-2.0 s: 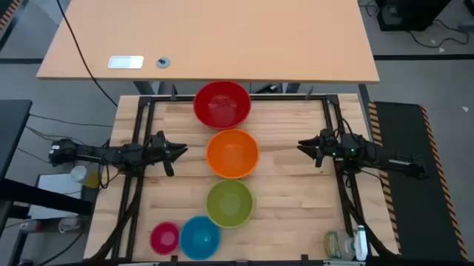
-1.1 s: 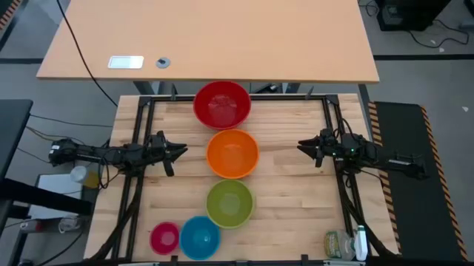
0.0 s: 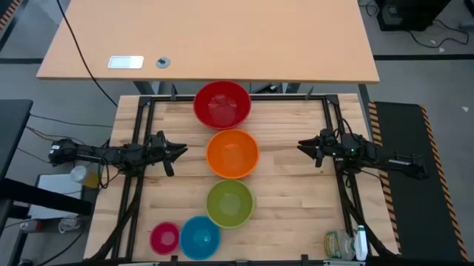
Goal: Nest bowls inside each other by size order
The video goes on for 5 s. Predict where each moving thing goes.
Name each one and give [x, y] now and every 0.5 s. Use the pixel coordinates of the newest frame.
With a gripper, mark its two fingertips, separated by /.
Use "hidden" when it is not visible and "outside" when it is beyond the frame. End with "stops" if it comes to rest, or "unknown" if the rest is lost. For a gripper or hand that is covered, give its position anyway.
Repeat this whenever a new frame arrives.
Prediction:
orange bowl: [233, 154] [233, 154] [233, 154] [233, 154] [233, 154] [233, 154] [235, 154] [241, 153] [248, 154] [257, 151] [259, 141]
robot's left gripper: [187, 146]/[188, 149] [182, 134]/[182, 135] [175, 126]/[174, 127] [167, 116]/[166, 117] [182, 120]/[183, 121] [192, 132]/[197, 135] [196, 137]/[202, 141] [196, 137]/[202, 141] [196, 137]/[203, 141] [196, 137]/[203, 141] [196, 134]/[202, 137]
robot's right gripper: [297, 146]/[298, 142] [297, 146]/[298, 142] [302, 129]/[303, 127] [285, 130]/[284, 126] [250, 141]/[249, 136] [254, 135]/[257, 132] [252, 143]/[258, 137] [254, 146]/[258, 143] [261, 147]/[261, 147] [271, 138]/[272, 137] [277, 132]/[278, 132]

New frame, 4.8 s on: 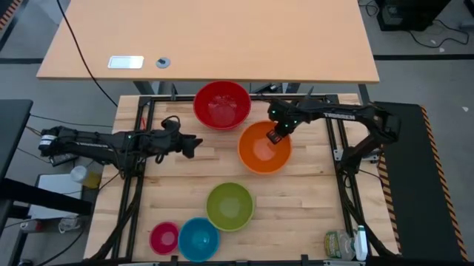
orange bowl: [264, 147] [250, 133] [236, 119] [232, 113] [227, 107] [224, 104] [224, 111] [227, 109] stops
robot's right gripper: [278, 135]/[278, 134] [270, 127]/[271, 127] [251, 108]/[251, 107] [240, 97]/[241, 97] [241, 91]/[242, 91] [240, 96]/[241, 96] [235, 100]/[239, 98] [241, 95]/[247, 92] [238, 89]/[243, 85] [224, 131]/[227, 125] [227, 162]/[229, 154]

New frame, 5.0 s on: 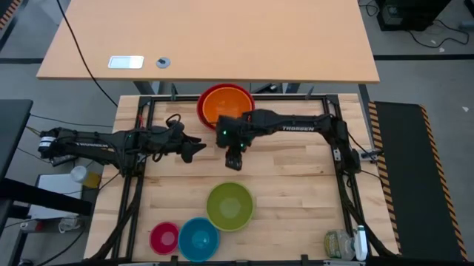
green bowl: [230, 206] [230, 206] [230, 206] [230, 206] [231, 205] [236, 202] [233, 186] [233, 152] [231, 134] [229, 122] [226, 110]
robot's left gripper: [201, 140]/[206, 145] [201, 137]/[206, 141] [201, 133]/[205, 138] [201, 125]/[205, 130] [200, 116]/[203, 123] [200, 119]/[202, 127] [200, 119]/[201, 128] [199, 119]/[200, 129] [201, 124]/[202, 135] [196, 141]/[199, 151] [194, 159]/[195, 170]
robot's right gripper: [227, 162]/[229, 154] [241, 180]/[241, 172] [241, 187]/[242, 177] [241, 192]/[242, 182] [242, 192]/[243, 183] [242, 186]/[243, 183] [236, 170]/[236, 169] [239, 135]/[239, 135] [237, 103]/[237, 103] [239, 94]/[239, 93] [239, 98]/[240, 98]

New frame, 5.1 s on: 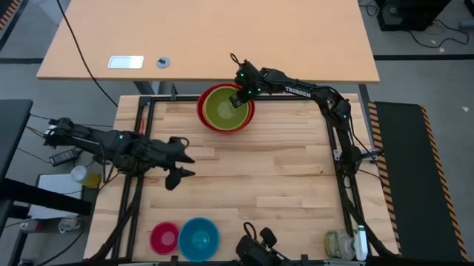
blue bowl: [199, 239] [199, 239] [199, 239] [199, 239] [199, 239] [199, 239] [199, 239] [201, 238] [206, 234] [220, 185] [226, 140]
robot's left gripper: [194, 163]/[195, 174] [194, 173]/[193, 184] [192, 177]/[191, 187] [186, 192]/[187, 200] [196, 211]/[199, 219] [195, 216]/[198, 225] [195, 216]/[200, 223] [195, 216]/[199, 223] [198, 220]/[198, 220] [210, 183]/[210, 183] [221, 129]/[221, 129]
robot's right gripper: [238, 100]/[240, 99] [240, 102]/[244, 100] [245, 92]/[253, 88] [235, 100]/[242, 94] [235, 118]/[239, 109] [229, 145]/[230, 134] [227, 172]/[226, 159] [225, 177]/[224, 164] [225, 177]/[224, 164] [225, 178]/[223, 165] [228, 174]/[227, 162]

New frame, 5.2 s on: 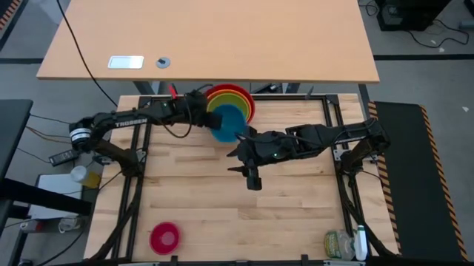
blue bowl: [227, 123] [221, 106] [226, 109] [230, 107] [228, 112] stops
robot's left gripper: [217, 120]/[217, 120] [211, 105]/[211, 105] [215, 106]/[215, 106] [217, 103]/[217, 103] [215, 107]/[217, 108] [209, 100]/[217, 105] [206, 100]/[212, 105] [211, 108]/[216, 115] [201, 176]/[201, 185] [180, 206]/[179, 216] [176, 215]/[175, 223]
robot's right gripper: [228, 169]/[228, 157] [223, 158]/[223, 146] [223, 157]/[223, 145] [224, 158]/[224, 146] [225, 158]/[225, 146] [226, 158]/[226, 147] [227, 154]/[229, 143] [240, 139]/[243, 128] [240, 142]/[241, 130] [239, 147]/[238, 136] [240, 154]/[238, 143]

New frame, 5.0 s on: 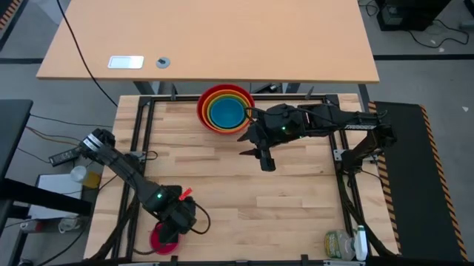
small pink bowl: [165, 238] [165, 238] [165, 238] [165, 238] [165, 238] [187, 218] [216, 162] [231, 115] [226, 115] stops
robot's left gripper: [176, 215]/[175, 223] [170, 218]/[170, 226] [167, 217]/[167, 228] [165, 218]/[165, 227] [165, 223]/[166, 226] [179, 212]/[179, 212] [212, 158]/[212, 158] [219, 108]/[219, 108] [214, 111]/[214, 112] [214, 111]/[218, 113] [211, 106]/[219, 111]
robot's right gripper: [240, 154]/[238, 143] [240, 158]/[239, 147] [239, 155]/[239, 143] [239, 155]/[239, 143] [238, 154]/[238, 142] [236, 153]/[235, 141] [234, 153]/[233, 142] [231, 150]/[231, 140] [231, 146]/[231, 136] [231, 146]/[232, 136] [233, 143]/[234, 133]

